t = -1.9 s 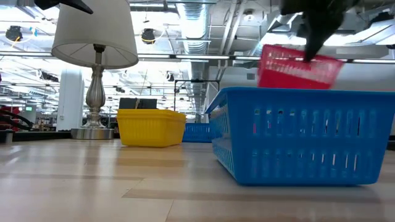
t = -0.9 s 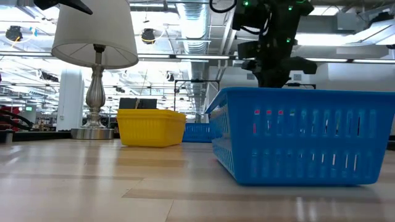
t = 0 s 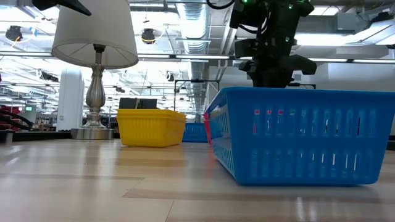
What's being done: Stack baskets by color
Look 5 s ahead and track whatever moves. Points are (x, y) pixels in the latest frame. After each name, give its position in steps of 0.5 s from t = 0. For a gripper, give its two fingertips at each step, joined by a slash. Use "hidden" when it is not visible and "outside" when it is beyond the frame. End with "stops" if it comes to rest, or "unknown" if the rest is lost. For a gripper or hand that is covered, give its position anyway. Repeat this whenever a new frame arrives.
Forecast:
red plastic basket: hidden hidden hidden hidden hidden hidden (279, 71) (263, 83) (247, 99) (244, 105) (244, 104)
robot's right gripper: (261, 109)/(255, 107) (301, 65)/(302, 73) outside outside outside outside (313, 59)/(313, 59) (272, 74)/(272, 74) (258, 88)/(258, 88) (258, 96)/(257, 96) (260, 97)/(258, 97)

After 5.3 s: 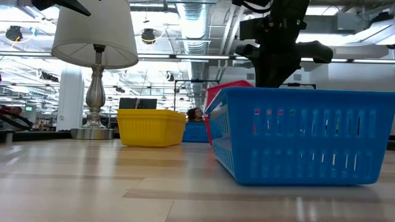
red plastic basket: (244, 104) (246, 104) (247, 104) (240, 91) (241, 87) (245, 95) (247, 104) (247, 113) (247, 121) (247, 128) (247, 128)
robot's right gripper: (264, 99)/(257, 97) (275, 102)/(264, 100) (266, 106)/(257, 104) (261, 103)/(259, 102) (265, 93)/(264, 93) (271, 103)/(269, 103) (265, 102)/(263, 102) (270, 117)/(267, 116) (265, 105)/(255, 102) (280, 51)/(281, 61) (324, 56)/(339, 68)

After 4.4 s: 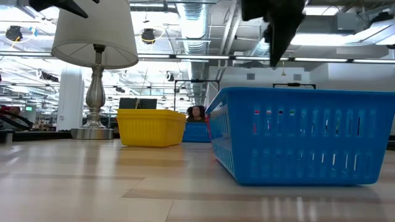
blue plastic basket: (300, 136) (300, 136) (300, 136) (301, 136) (296, 130) (254, 97) (219, 73) (210, 86) (201, 99) (206, 105) (212, 108)
robot's right gripper: (275, 62)/(271, 68) (321, 50)/(332, 61) (312, 73)/(340, 88) (318, 123)/(342, 128) (312, 105)/(314, 105) (243, 53)/(243, 54) (222, 67)/(222, 67) (205, 93)/(205, 93) (206, 96)/(206, 96) (205, 98)/(205, 98) (213, 102)/(213, 102)

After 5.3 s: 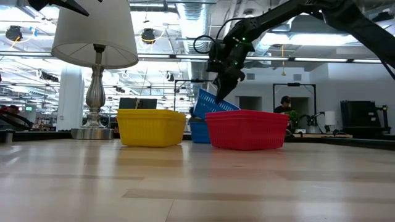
blue plastic basket: (215, 109) (214, 130) stops
blue plastic basket: hidden hidden hidden hidden hidden hidden (47, 74) (109, 55) (147, 48) (160, 47) (170, 44)
robot's left gripper: (91, 16)/(102, 3) (91, 16)/(102, 3) (64, 20)/outside outside outside outside (19, 88)/(19, 88) (105, 58)/(105, 58) (127, 53)/(127, 53) (151, 48)/(151, 48) (153, 48)/(153, 48)
robot's right gripper: (216, 103)/(215, 103) (217, 103)/(215, 104) (210, 63)/(211, 65) (211, 53)/(213, 57) (210, 53)/(211, 56) (213, 54)/(214, 58) (214, 55)/(216, 59) (209, 53)/(213, 57) (190, 36)/(194, 41) (179, 25)/(183, 30) (189, 20)/(194, 24)

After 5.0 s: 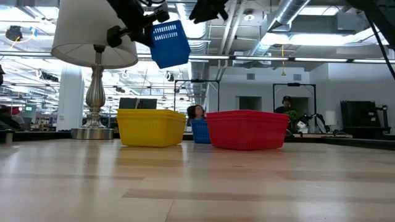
blue plastic basket: (170, 44) (172, 39) (175, 39) (177, 40) (183, 44) (210, 66) (215, 98) (218, 101) (223, 101) (224, 100) (222, 111)
robot's left gripper: (153, 48)/(153, 48) (156, 43)/(156, 43) (158, 42)/(158, 42) (159, 42)/(161, 42) (167, 44)/(179, 31) (167, 35)/(176, 19) (159, 37)/(168, 22) (158, 38)/(168, 23) stops
robot's right gripper: (189, 20)/(194, 24) (183, 23)/(188, 27) (185, 30)/(188, 32) (188, 33)/(188, 33) (191, 35)/(191, 35) (216, 55)/(216, 55) (218, 84)/(218, 84) (219, 90)/(219, 90) (224, 89)/(224, 89) stops

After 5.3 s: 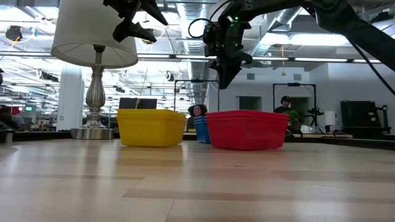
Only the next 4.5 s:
robot's left gripper: (157, 40)/(166, 25) (143, 20)/(151, 4) outside outside (97, 14)/outside (110, 49)/(105, 28) (109, 63)/(106, 45) (108, 72)/(107, 56) (111, 67)/(108, 50) (112, 75)/(107, 58)
robot's right gripper: (225, 89)/(222, 89) (228, 54)/(227, 55) outside outside outside outside/(316, 5) (314, 1)/(306, 11) outside (320, 15)/(312, 24) (319, 29)/(310, 38)

